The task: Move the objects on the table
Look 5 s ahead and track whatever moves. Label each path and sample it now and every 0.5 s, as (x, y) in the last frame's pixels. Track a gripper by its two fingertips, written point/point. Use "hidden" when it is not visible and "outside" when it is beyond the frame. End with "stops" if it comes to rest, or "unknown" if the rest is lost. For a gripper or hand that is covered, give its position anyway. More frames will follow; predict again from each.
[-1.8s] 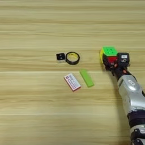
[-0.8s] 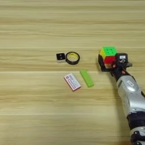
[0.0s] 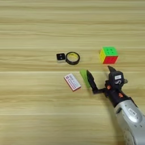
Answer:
green rectangular block: (87, 78) (87, 78) (87, 78) (87, 78) (87, 78) (87, 78) (88, 78) (89, 77) (90, 76) (100, 61) (108, 49)
black robot gripper: (87, 70)/(108, 66) (79, 78)/(98, 73) (79, 77)/(98, 73) (79, 77)/(98, 72) (80, 76)/(99, 72) (82, 76)/(97, 73) (83, 76)/(93, 73) (84, 76)/(90, 74) (86, 74)/(92, 72) (95, 59)/(102, 57) (103, 47)/(111, 46)

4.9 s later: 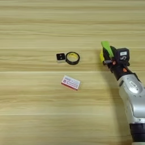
green rectangular block: (108, 49) (109, 49) (110, 49) (111, 49) stops
red and white staple box: (71, 83) (71, 83) (71, 83) (71, 83) (71, 83) (71, 83) (71, 83) (71, 83) (71, 83) (71, 80) (72, 77)
black robot gripper: (103, 47)/(110, 46) (104, 47)/(113, 46) (104, 46)/(115, 46) (104, 45)/(118, 46) (99, 40)/(121, 38) (77, 63)/(96, 54) (65, 78)/(82, 67) (64, 85)/(80, 73) (66, 86)/(80, 74) (69, 84)/(79, 76) (71, 82)/(79, 76)

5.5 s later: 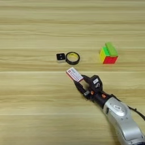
red and white staple box: (75, 75) (91, 69) (97, 67) stops
black tape roll: (73, 58) (73, 58) (73, 58) (73, 58) (73, 58) (73, 58) (73, 58) (73, 58) (72, 58) (74, 59) (75, 61)
black robot gripper: (74, 80)/(81, 75) (89, 74)/(98, 70) (91, 70)/(103, 66) (81, 68)/(98, 61) (68, 70)/(86, 61) (66, 69)/(82, 60) (66, 66)/(82, 60) (65, 62)/(81, 56) (65, 58)/(80, 54) (66, 60)/(80, 55) (68, 62)/(81, 57)

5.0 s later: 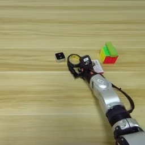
black tape roll: (75, 61) (79, 69) (82, 77) (81, 76) stops
black robot gripper: (68, 62)/(81, 57) (71, 71)/(85, 65) (74, 78)/(89, 72) (71, 77)/(87, 70) (66, 74)/(83, 65) (58, 64)/(75, 55) (54, 61)/(70, 54) (54, 61)/(68, 53) (53, 60)/(67, 53) (54, 59)/(66, 53) (56, 58)/(65, 54)

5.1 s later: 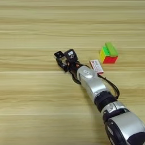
small black and silver camera: (59, 56) (63, 53) (71, 53) (91, 63) (106, 69) (113, 74) stops
black robot gripper: (56, 58)/(64, 54) (60, 55)/(68, 50) (67, 55)/(76, 50) (87, 66)/(97, 61) (102, 71)/(113, 68) (108, 75)/(119, 73) (104, 77)/(121, 75) (102, 70)/(123, 69) (102, 62)/(122, 61) (101, 58)/(121, 56) (99, 55)/(119, 53)

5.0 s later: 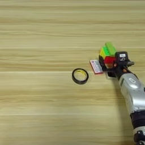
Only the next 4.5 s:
Rubik's cube: (109, 55) (108, 55) (107, 55) (101, 48) (86, 48) (69, 53) (62, 56) (60, 56) stops
green rectangular block: (111, 49) (111, 49) (109, 48) (103, 43) (87, 42) (70, 48) (62, 51) (61, 51) stops
black robot gripper: (99, 55)/(119, 53) (101, 56)/(117, 54) (102, 56)/(116, 54) (96, 50)/(109, 48) (81, 50)/(94, 47) (65, 56)/(77, 51) (58, 60)/(70, 54) (56, 61)/(69, 54) (54, 63)/(70, 54) (60, 66)/(77, 56)

